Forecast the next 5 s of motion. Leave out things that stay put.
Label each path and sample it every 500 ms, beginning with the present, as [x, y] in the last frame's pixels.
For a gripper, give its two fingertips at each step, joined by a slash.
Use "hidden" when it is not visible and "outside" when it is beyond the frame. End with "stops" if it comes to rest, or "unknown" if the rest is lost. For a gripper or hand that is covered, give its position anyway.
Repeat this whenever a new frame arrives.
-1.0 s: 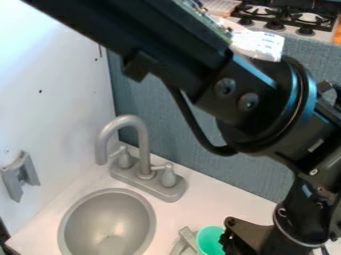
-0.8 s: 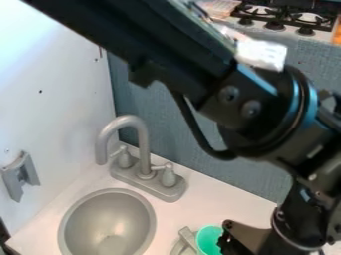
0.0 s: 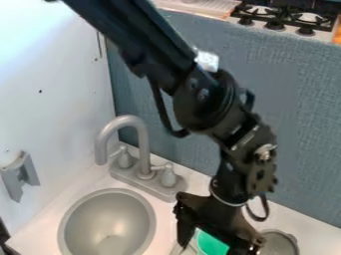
small green cup: [212, 243] [215, 243] [215, 243] [214, 241] [213, 239] hidden hidden hidden [108, 253] [109, 253] [112, 253]
black robot gripper: [183, 248]/[226, 253] [199, 248]/[237, 253] [202, 246]/[236, 253] [210, 249]/[233, 253] [218, 253]/[230, 253] outside outside outside outside outside outside

